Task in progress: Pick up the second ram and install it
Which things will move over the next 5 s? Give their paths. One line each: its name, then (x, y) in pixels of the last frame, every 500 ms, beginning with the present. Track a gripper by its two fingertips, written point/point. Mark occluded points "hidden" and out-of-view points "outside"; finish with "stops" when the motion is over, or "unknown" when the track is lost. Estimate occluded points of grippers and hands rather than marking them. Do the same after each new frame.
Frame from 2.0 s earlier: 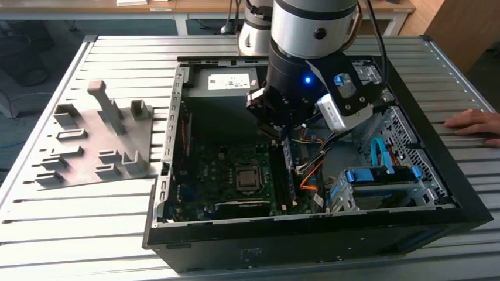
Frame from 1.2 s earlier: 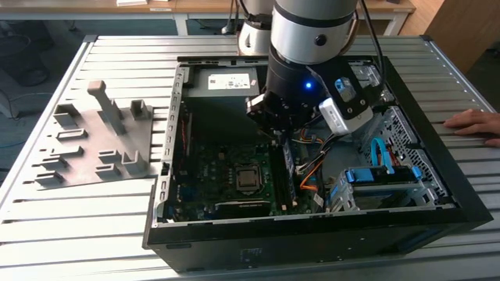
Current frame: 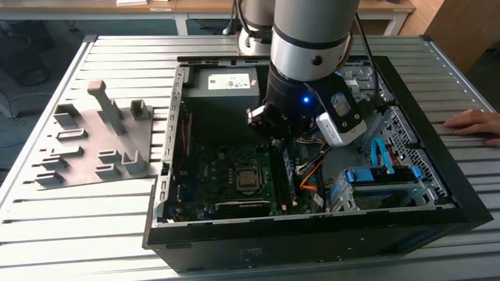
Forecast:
RAM stick: (288, 165) (287, 166) (286, 167) (286, 168) (285, 169) (284, 170) (283, 171) stops
gripper: (285, 148)/(282, 148) (284, 151)/(282, 151) (283, 154)/(281, 154) (283, 156)/(280, 157) (282, 159)/(280, 159) (282, 162)/(280, 162) (281, 165)/(279, 165) (281, 167)/(279, 167) stops

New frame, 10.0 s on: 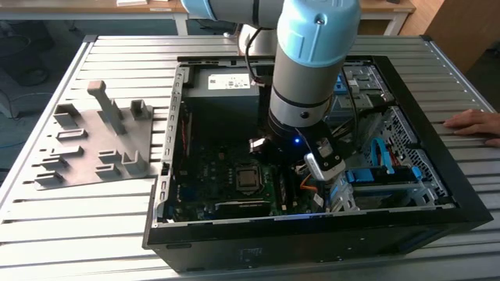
gripper: (282, 171)/(280, 171) (282, 172)/(279, 172) (281, 172)/(279, 172) (281, 173)/(279, 173) (281, 173)/(279, 173) (283, 173)/(277, 173) (284, 168)/(278, 168) (284, 161)/(282, 161) (283, 156)/(283, 156) stops

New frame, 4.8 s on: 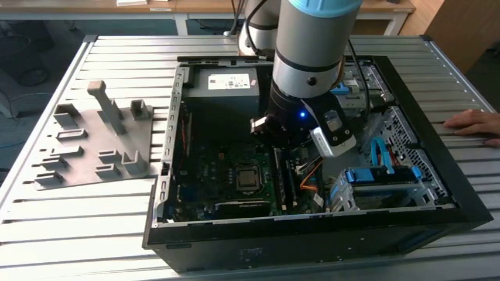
gripper: (283, 156)/(283, 156) (283, 156)/(283, 156) (283, 156)/(283, 156) (282, 154)/(282, 154) (280, 150)/(280, 150) (279, 148)/(279, 148) (278, 149)/(278, 149) (278, 150)/(278, 150) (278, 151)/(278, 151) (278, 150)/(278, 150) (279, 145)/(279, 145)

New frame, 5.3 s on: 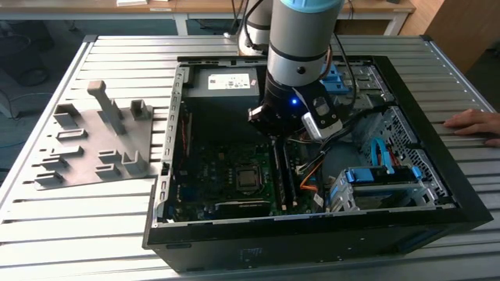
gripper: (279, 145)/(279, 145) (279, 145)/(279, 145) (277, 144)/(277, 144) (276, 146)/(276, 146) (275, 147)/(275, 147) (275, 148)/(275, 148) (275, 147)/(275, 147) (276, 146)/(276, 146) (277, 154)/(277, 154) (278, 163)/(278, 163) (280, 173)/(280, 173)

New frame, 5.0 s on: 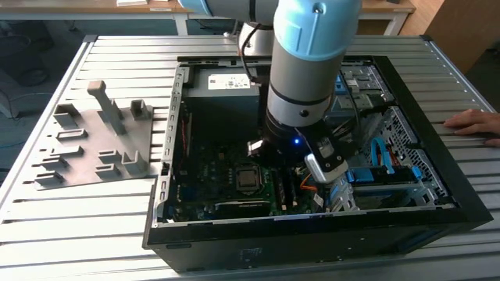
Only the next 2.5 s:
gripper: (280, 173)/(280, 173) (280, 180)/(280, 180) (280, 182)/(280, 182) (280, 183)/(280, 183) (282, 178)/(282, 178) (284, 172)/(283, 172)

